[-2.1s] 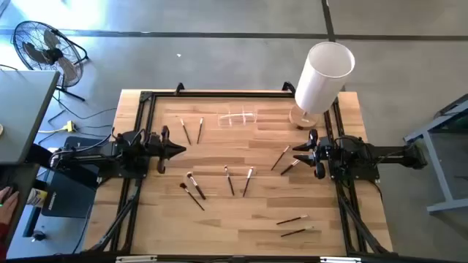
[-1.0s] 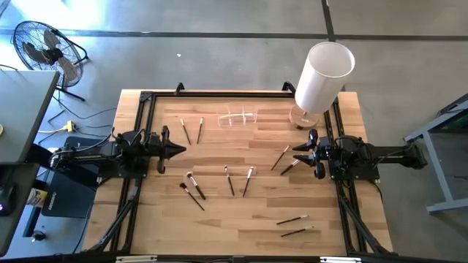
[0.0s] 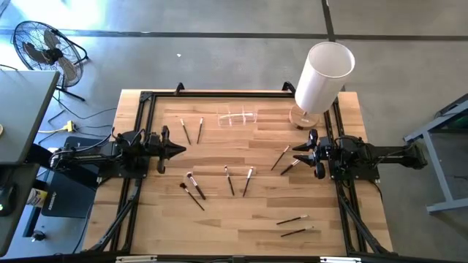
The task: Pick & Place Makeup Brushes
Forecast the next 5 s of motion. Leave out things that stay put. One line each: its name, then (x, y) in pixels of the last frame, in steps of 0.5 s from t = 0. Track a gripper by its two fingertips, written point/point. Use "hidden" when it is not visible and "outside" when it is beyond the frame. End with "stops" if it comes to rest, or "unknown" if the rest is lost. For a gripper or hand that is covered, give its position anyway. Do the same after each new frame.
robot's left gripper: (186, 150)/(186, 151) (186, 151)/(186, 151) (185, 147)/(185, 147) (192, 119)/(192, 119) (185, 111)/(190, 110) (181, 116)/(189, 115) (176, 118)/(183, 116) (179, 121)/(185, 119) (178, 120)/(185, 117) (181, 118)/(182, 118) (184, 119)/(184, 119)

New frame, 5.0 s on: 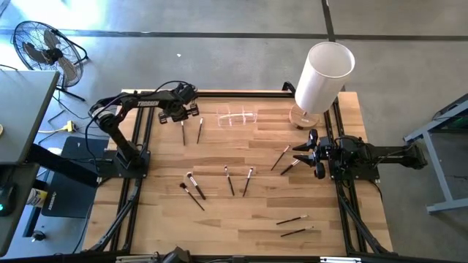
thin makeup brush with pale tip: (183, 132) (189, 136) (203, 127) (215, 109) (222, 106) (226, 109) stops
robot's left gripper: (184, 119)/(184, 119) (191, 120)/(191, 120) (206, 106)/(206, 106) (216, 88)/(216, 88) (225, 91)/(225, 92) (225, 95)/(228, 96) (231, 93)/(235, 97) (230, 131)/(230, 132) (206, 160)/(206, 160) (188, 155)/(188, 155) (184, 150)/(184, 150)
robot's right gripper: (294, 156)/(293, 150) (294, 156)/(293, 150) (294, 156)/(293, 150) (294, 156)/(293, 150) (294, 156)/(293, 150) (294, 156)/(293, 150) (294, 156)/(293, 150) (294, 156)/(293, 150) (295, 155)/(294, 149) (299, 147)/(297, 142) (299, 140)/(299, 135)

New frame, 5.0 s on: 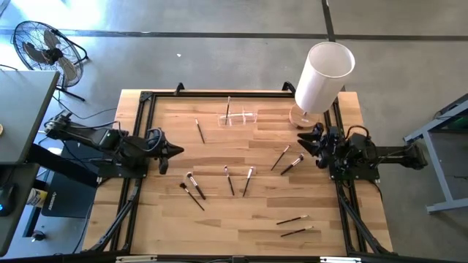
thick makeup brush with silver ferrule: (292, 165) (292, 165) (292, 165) (292, 165) (291, 166) (290, 167) (273, 140) (252, 107) (251, 107) (252, 109) (252, 111)
robot's left gripper: (184, 150)/(184, 150) (184, 149)/(184, 149) (183, 152)/(183, 152) (183, 156)/(183, 156) (183, 156)/(183, 156) (183, 155)/(183, 155) (183, 152)/(183, 152) (184, 147)/(184, 147) (185, 144)/(185, 144) (185, 144)/(185, 144) (184, 135)/(187, 141)
robot's right gripper: (299, 140)/(299, 135) (286, 127)/(287, 125) (287, 142)/(291, 142) (298, 159)/(305, 162) (299, 157)/(305, 160) (299, 159)/(299, 159) (275, 137)/(275, 137) (252, 96)/(252, 96) (246, 95)/(246, 95) (247, 98)/(250, 94) (253, 125)/(255, 122)

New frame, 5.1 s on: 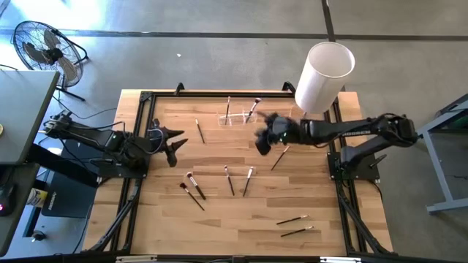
makeup brush with fluffy black head: (192, 197) (192, 197) (192, 197) (192, 197) (192, 197) (192, 197) (188, 199) (184, 195) (213, 168) (229, 125) (237, 91)
robot's left gripper: (184, 131)/(188, 138) (193, 129)/(199, 134) (176, 170)/(184, 169) (177, 184)/(185, 182) (182, 187)/(189, 185) (180, 186)/(187, 183) (182, 184)/(184, 184) (178, 177)/(178, 177) (213, 138)/(213, 138) (260, 122)/(260, 122) (249, 100)/(249, 100)
robot's right gripper: (257, 137)/(257, 136) (281, 152)/(282, 152) (285, 159)/(285, 159) (288, 160)/(288, 160) (289, 160)/(289, 160) (288, 161)/(288, 161) (288, 161)/(288, 161) (286, 160)/(286, 160) (282, 159)/(282, 158) (279, 156)/(279, 156) (276, 146)/(276, 146)

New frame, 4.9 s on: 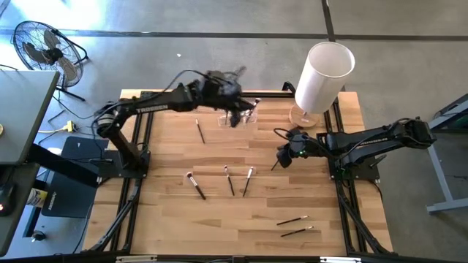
makeup brush with fluffy black head: (238, 88) (233, 100) (239, 104) (239, 108) (239, 111) stops
robot's left gripper: (252, 104)/(252, 104) (233, 90)/(233, 90) (243, 95)/(243, 95) (249, 94)/(249, 97) (248, 98)/(249, 101) (226, 142)/(226, 142) (219, 155)/(219, 155) (197, 157)/(197, 157) (195, 161)/(195, 161) (195, 161)/(195, 161) (197, 158)/(197, 158)
robot's right gripper: (277, 148)/(277, 148) (276, 137)/(276, 137) (276, 136)/(276, 136) (275, 140)/(275, 139) (279, 152)/(279, 152) (282, 155)/(282, 155) (278, 156)/(278, 156) (284, 177)/(284, 177) (305, 217)/(308, 217) (314, 226)/(320, 226) (311, 228)/(316, 224)

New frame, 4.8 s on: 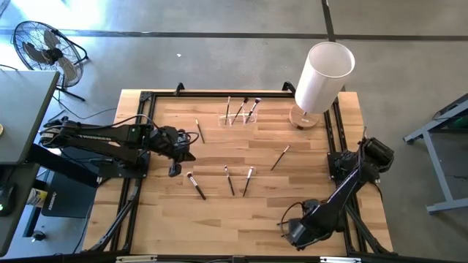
slim black-handled makeup brush: (298, 232) (298, 232) (298, 232) (298, 231) (293, 227) (289, 224) (268, 193) (255, 174) (247, 170) (252, 168) (257, 166)
robot's left gripper: (196, 159)/(196, 159) (198, 158)/(198, 158) (198, 158)/(198, 158) (198, 157)/(198, 157) (204, 154)/(204, 154) (210, 152)/(210, 157) (218, 165)/(216, 173) (229, 159)/(228, 165) (236, 158)/(235, 165) (240, 160)/(239, 164) (238, 166)/(238, 167)
robot's right gripper: (316, 230)/(322, 229) (316, 230)/(316, 226) (315, 230)/(315, 227) (315, 228)/(315, 225) (316, 230)/(316, 230) (309, 223)/(309, 223) (289, 201)/(289, 201) (273, 186)/(273, 186) (257, 179)/(257, 179) (253, 179)/(253, 179) (251, 177)/(251, 177)

